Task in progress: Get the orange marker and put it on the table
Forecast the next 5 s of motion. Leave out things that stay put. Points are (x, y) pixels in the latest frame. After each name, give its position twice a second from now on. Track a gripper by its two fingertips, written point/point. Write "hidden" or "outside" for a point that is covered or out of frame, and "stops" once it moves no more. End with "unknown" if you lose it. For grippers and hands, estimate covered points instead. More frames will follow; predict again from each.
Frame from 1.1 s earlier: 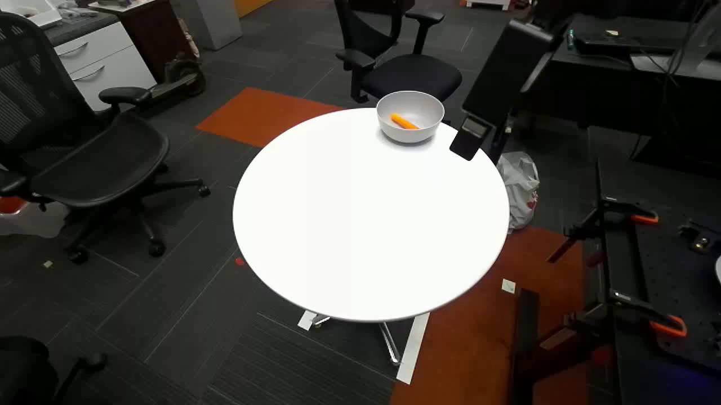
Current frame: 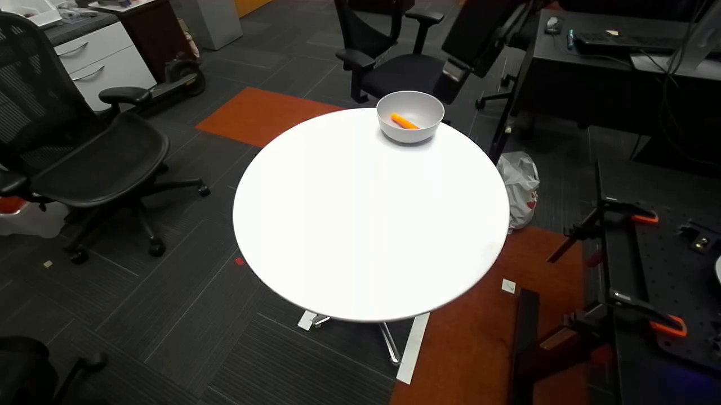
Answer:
gripper: (472, 72)/(441, 96) (453, 8)/(415, 16) (451, 14)/(412, 21) (442, 50)/(407, 58) (436, 75)/(404, 86) (435, 75)/(403, 85) (440, 94)/(412, 108) (431, 96)/(407, 113) (427, 101)/(406, 120) (421, 110)/(402, 129) (411, 121)/(400, 131)

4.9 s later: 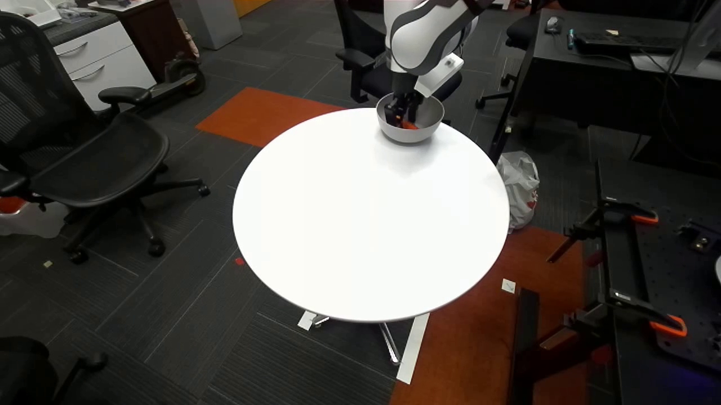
orange marker: (406, 125) (407, 123) (408, 120) (407, 111) (403, 101) (397, 114) (402, 135) (414, 157) (421, 169) (419, 176) (416, 177)
gripper: (412, 120)/(400, 132) (406, 123)/(402, 127) (402, 117)/(399, 121) (401, 105)/(396, 109) (396, 93)/(391, 98) (386, 100)/(382, 106) (392, 138)/(388, 145) (405, 164)/(404, 172) (412, 168)/(412, 175) (411, 168)/(412, 178) (408, 157)/(412, 186)

